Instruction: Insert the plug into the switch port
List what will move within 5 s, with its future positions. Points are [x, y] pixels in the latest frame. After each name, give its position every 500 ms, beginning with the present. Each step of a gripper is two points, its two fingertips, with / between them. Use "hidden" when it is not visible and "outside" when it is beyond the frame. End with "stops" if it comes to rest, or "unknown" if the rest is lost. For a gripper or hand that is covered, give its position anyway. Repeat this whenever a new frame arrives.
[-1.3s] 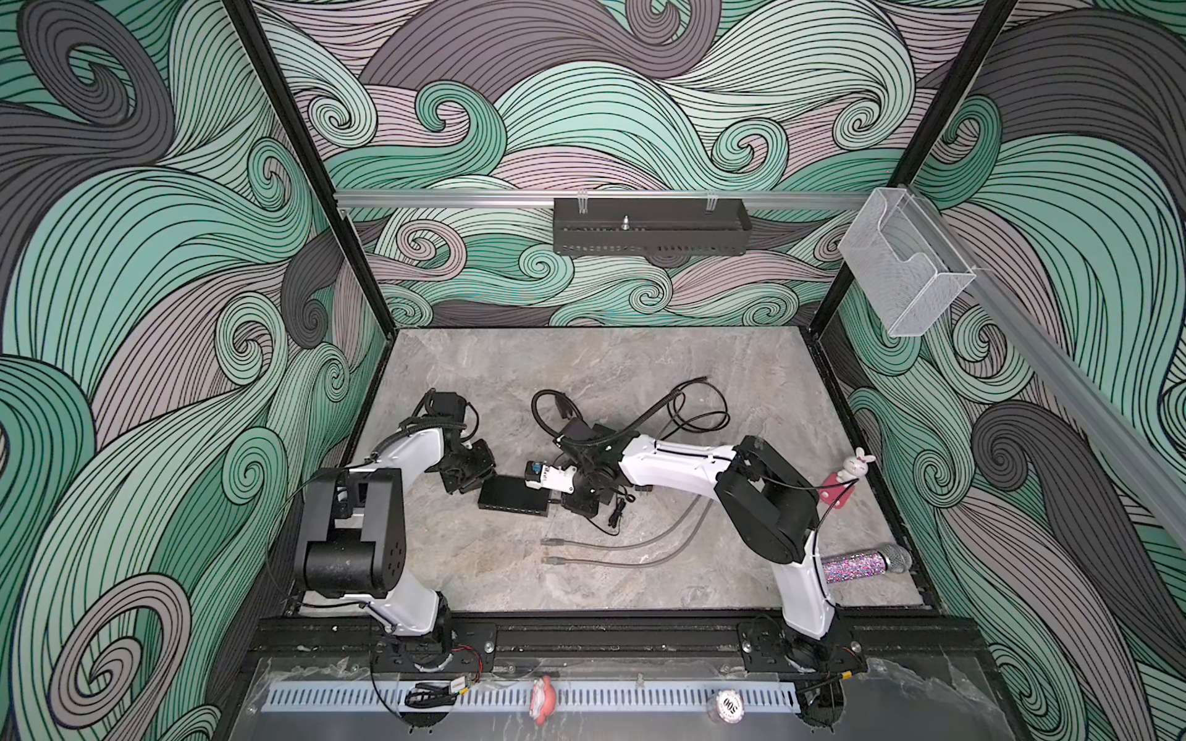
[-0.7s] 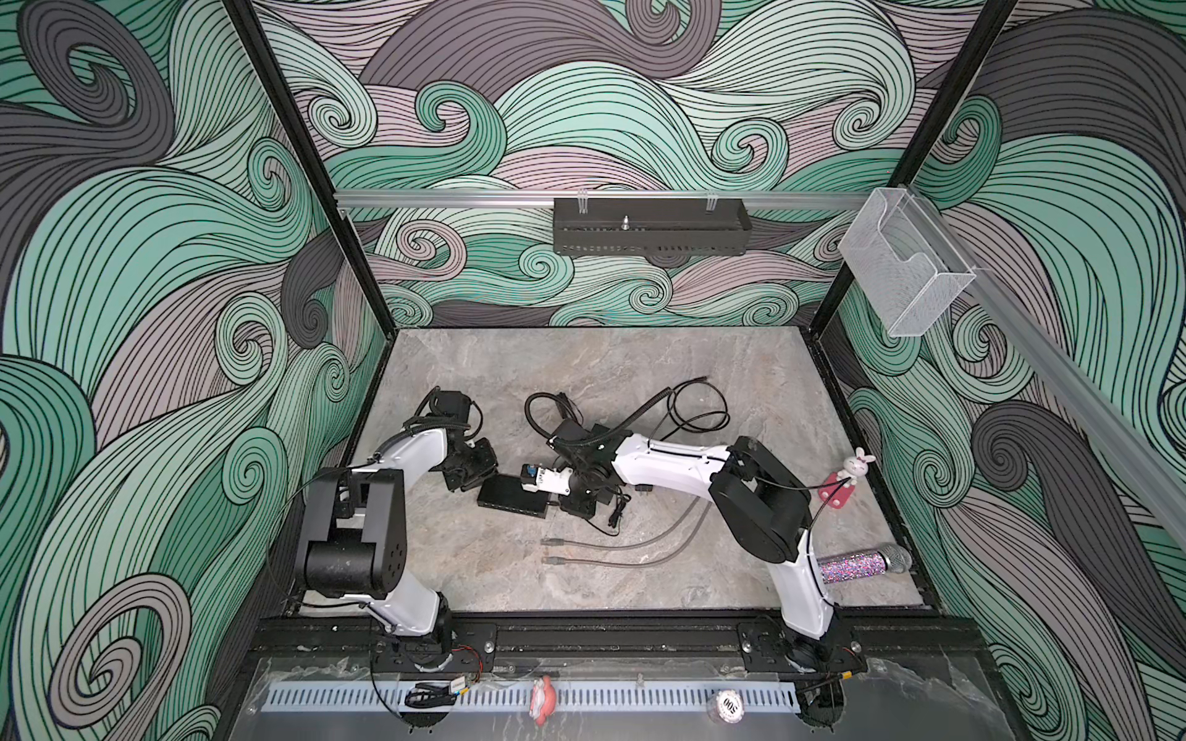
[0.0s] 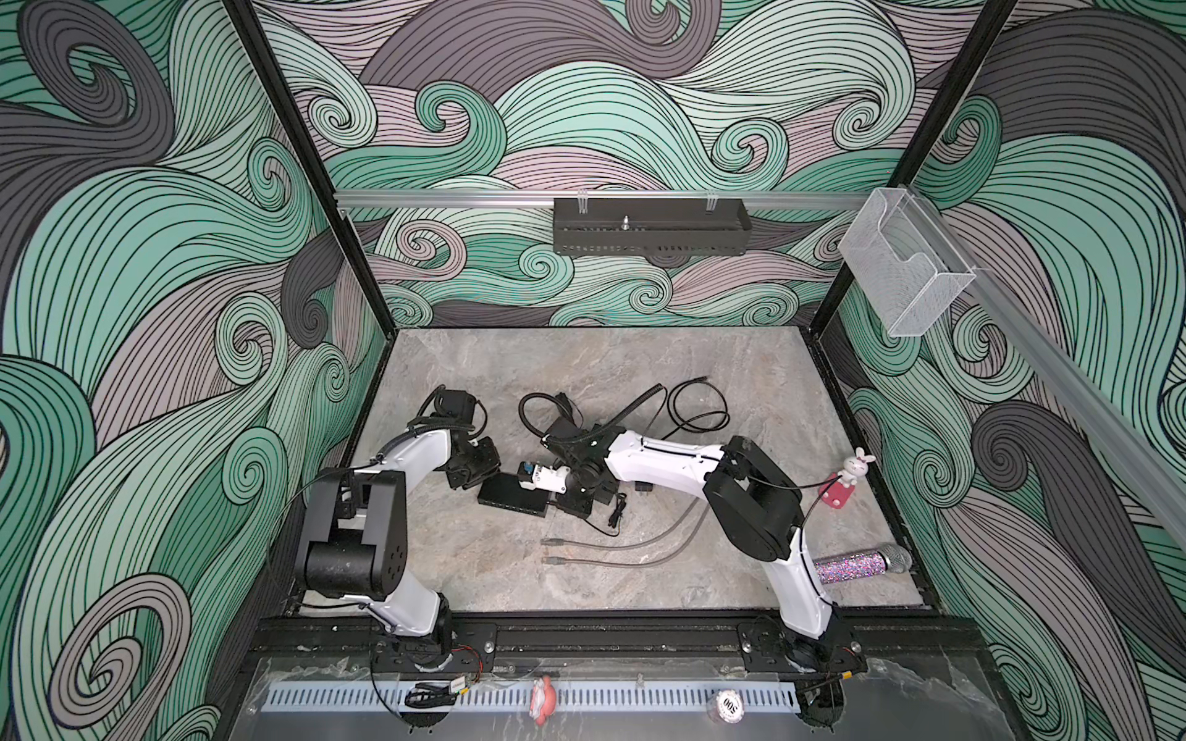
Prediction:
black power adapter with cord: [621, 504] [621, 505] [621, 505] [621, 506] [621, 506] [621, 506] [621, 506] [623, 506] [625, 509] [613, 463] [569, 454]
robot's left gripper: [486, 481]/[500, 473] [486, 481]/[500, 473] [485, 479]/[500, 472] [486, 486]/[502, 478] [483, 481]/[508, 469] [505, 463]/[539, 449] [481, 470]/[520, 469] [476, 476]/[516, 475] stops
robot's right gripper: [561, 507]/[561, 507] [558, 507]/[558, 506] [557, 508]/[558, 507] [552, 512]/[554, 501] [566, 502]/[570, 484] [636, 455]/[657, 448] [639, 468]/[660, 463] [640, 477]/[659, 473] [646, 473]/[661, 470] [616, 420]/[631, 415] [535, 407]/[548, 400]

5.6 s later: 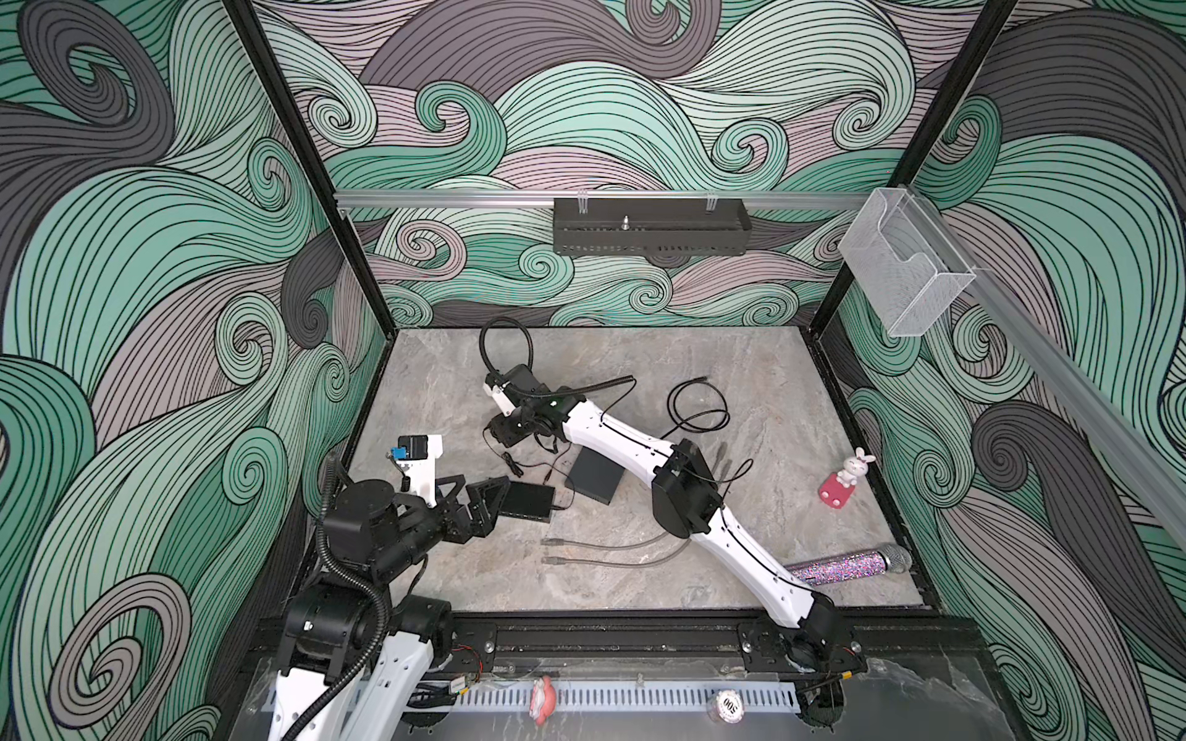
flat dark gray box: [600, 463] [600, 463] [600, 463] [600, 463] [600, 463] [600, 463] [600, 464] [600, 465] [610, 468] [634, 474] [634, 474]
robot's left gripper: [467, 478]/[508, 479] [467, 478]/[508, 478] [488, 476]/[520, 465] [479, 506]/[511, 482] [476, 495]/[507, 473] [474, 494]/[505, 472] [475, 494]/[506, 472] stops
robot's right gripper: [494, 431]/[506, 424] [489, 436]/[505, 426] [563, 458]/[579, 448] [563, 492]/[578, 486] [559, 457]/[571, 457] [561, 456]/[573, 459] [591, 454]/[603, 458] [560, 448]/[572, 456] [574, 460]/[588, 467] [597, 460]/[610, 464] [565, 488]/[574, 490]

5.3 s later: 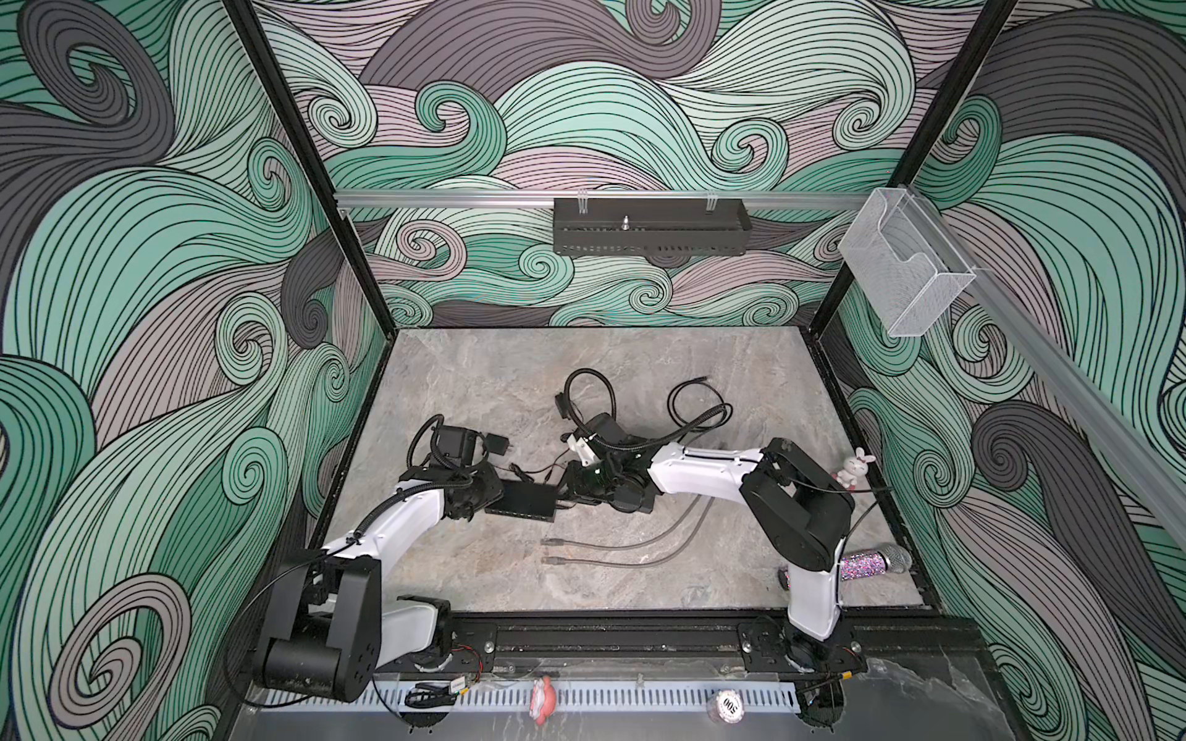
small black network switch: [521, 500] [521, 499] [521, 500] [515, 501] [516, 517] [517, 533] [517, 537] [516, 536] [514, 529] stops
robot's left gripper: [484, 499]/[503, 487] [486, 503]/[504, 491] [487, 520]/[505, 508] [504, 545]/[521, 532] [504, 558]/[522, 544] [498, 547]/[520, 533] [496, 528]/[522, 512] [488, 524]/[517, 508] [507, 505]/[522, 499] stops
robot's right gripper: [554, 495]/[563, 497] [547, 491]/[556, 493] [539, 482]/[548, 484] [516, 469]/[525, 470] [508, 479]/[516, 479] [529, 498]/[539, 498] [539, 502]/[550, 502] [541, 521]/[552, 522] [537, 520]/[546, 521] [541, 496]/[548, 498] [555, 499]/[563, 500]

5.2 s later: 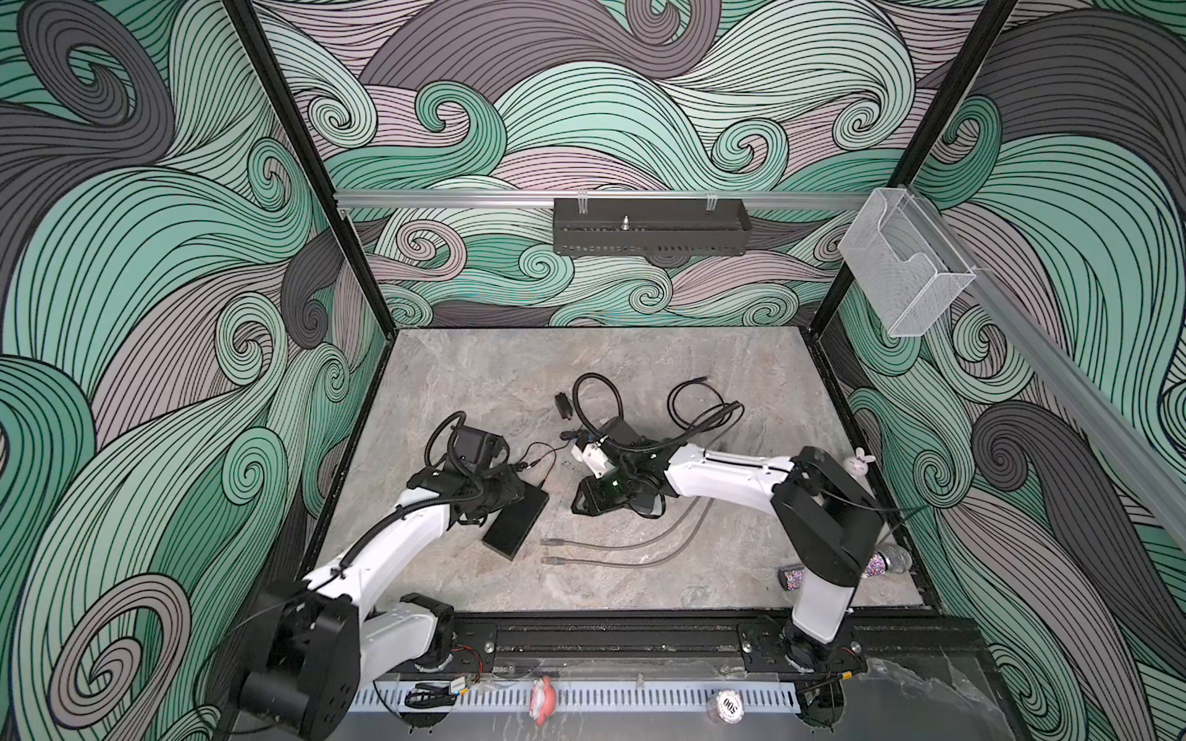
gray ethernet cable: [663, 550] [663, 550] [665, 549] [672, 545] [682, 548] [682, 549] [683, 552] [681, 552] [680, 552] [686, 551] [692, 553]
robot's left gripper: [498, 498]/[522, 486] [490, 461]/[528, 458] [476, 478]/[518, 484] [476, 479]/[519, 484] [498, 481]/[531, 487] [548, 476]/[564, 504] [539, 466]/[559, 503] [480, 461]/[515, 484] [479, 462]/[514, 484] [501, 469]/[531, 500] [540, 491]/[554, 536]
robot's right gripper: [573, 511]/[583, 507] [586, 564]/[593, 550] [583, 562]/[587, 552] [594, 530]/[597, 525] [613, 535]/[616, 530] [629, 546]/[630, 540] [626, 572]/[630, 560] [609, 571]/[614, 557] [612, 563]/[613, 561] [617, 550]/[617, 549] [639, 567]/[638, 565]

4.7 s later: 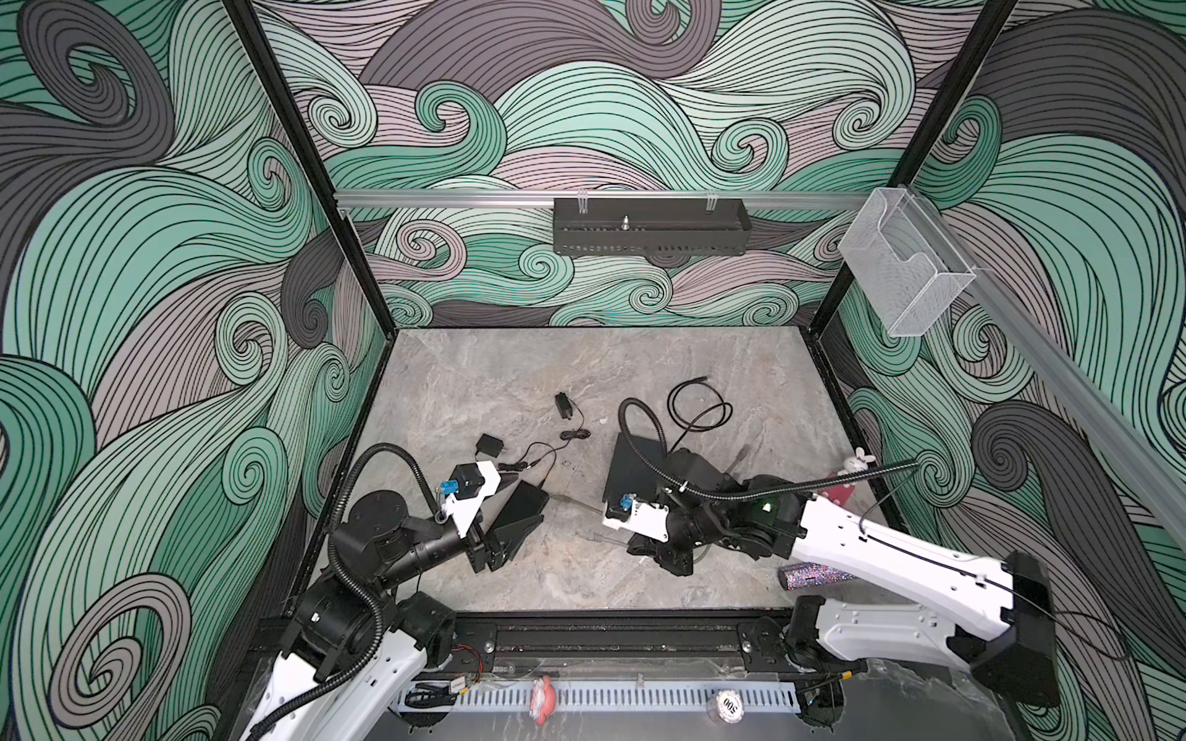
gray ethernet cable: [689, 550] [693, 555] [691, 555] [689, 553] [688, 551] [687, 549] [686, 549] [676, 569] [667, 589] stops
robot's left gripper: [520, 476]/[543, 515] [547, 497]/[556, 542] [561, 502]/[566, 539] [580, 513]/[580, 546] [586, 516]/[587, 541] [589, 521]/[589, 543] [588, 525]/[589, 540] [587, 526]/[588, 538] [583, 519]/[585, 537] [498, 473]/[520, 491] [486, 479]/[507, 495]
robot's right gripper: [630, 551]/[630, 550] [640, 570]/[640, 569] [635, 561]/[635, 559] [635, 554]/[635, 553] [635, 550]/[635, 549] [634, 547]/[634, 545] [634, 546]/[634, 545] [630, 546]/[631, 537] [624, 532]/[630, 508] [609, 609]/[614, 581] [601, 622]/[604, 598]

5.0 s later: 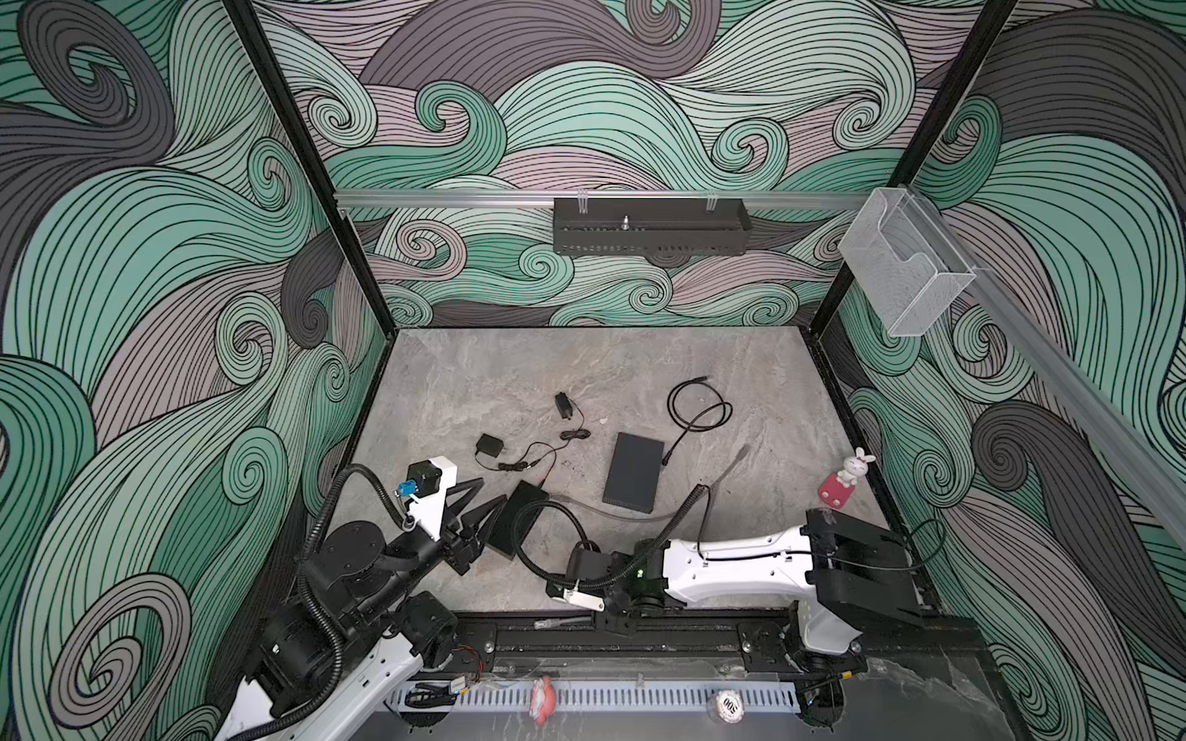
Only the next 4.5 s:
gray ethernet cable: [667, 589] [667, 589] [690, 579] [703, 572] [698, 570] [694, 566] [692, 564] [689, 563] [684, 561] [680, 559]
robot's left gripper: [486, 479]/[507, 495] [486, 480]/[508, 496] [536, 482]/[555, 511] [578, 494]/[583, 531] [586, 512]/[585, 547] [591, 519]/[591, 541] [591, 529]/[591, 538] stops
robot's right gripper: [601, 622]/[604, 598] [606, 612]/[607, 607] [630, 565]/[630, 562] [661, 566]/[661, 564] [653, 578]/[653, 576] [648, 568]/[648, 566] [645, 567]/[645, 565] [646, 569]/[647, 554] [615, 546]/[616, 525] [603, 549]/[604, 528]

